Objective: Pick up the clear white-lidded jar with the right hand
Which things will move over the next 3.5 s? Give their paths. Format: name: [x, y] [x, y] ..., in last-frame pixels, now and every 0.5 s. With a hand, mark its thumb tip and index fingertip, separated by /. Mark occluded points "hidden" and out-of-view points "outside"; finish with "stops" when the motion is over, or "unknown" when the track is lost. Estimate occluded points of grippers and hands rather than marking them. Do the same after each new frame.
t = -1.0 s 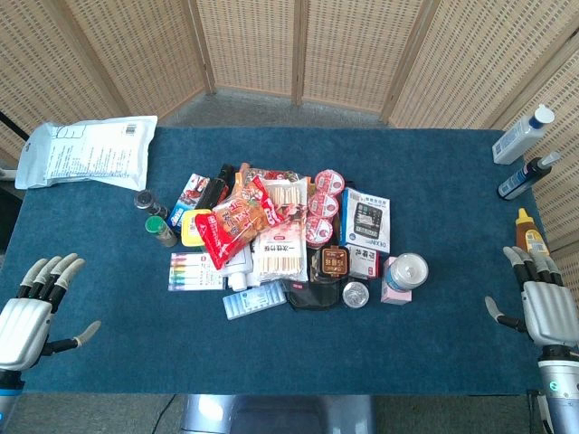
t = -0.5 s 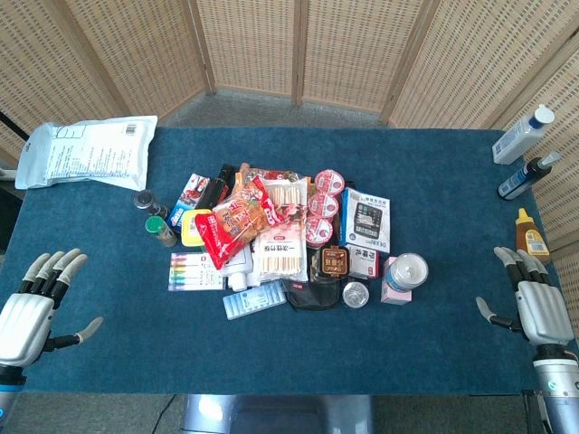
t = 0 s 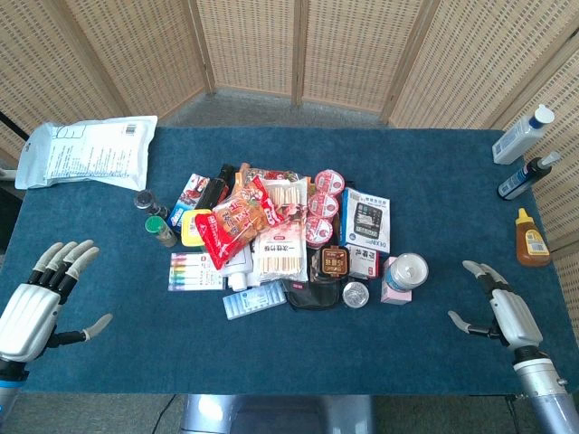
clear white-lidded jar: [405, 273] [405, 273] [405, 273] [405, 273] [405, 273] [406, 271] [406, 260] [404, 250]
left hand: [110, 316]/[98, 250] [105, 318]/[91, 252] [99, 319]/[83, 253] [98, 318]/[82, 252] [95, 317]/[78, 252] [90, 318]/[70, 253] stops
right hand: [450, 313]/[464, 263] [426, 301]/[438, 251] [416, 294]/[425, 246] [410, 295]/[421, 244] [400, 291]/[413, 241] [392, 282]/[408, 232] [390, 271]/[408, 216] [386, 262]/[404, 204]

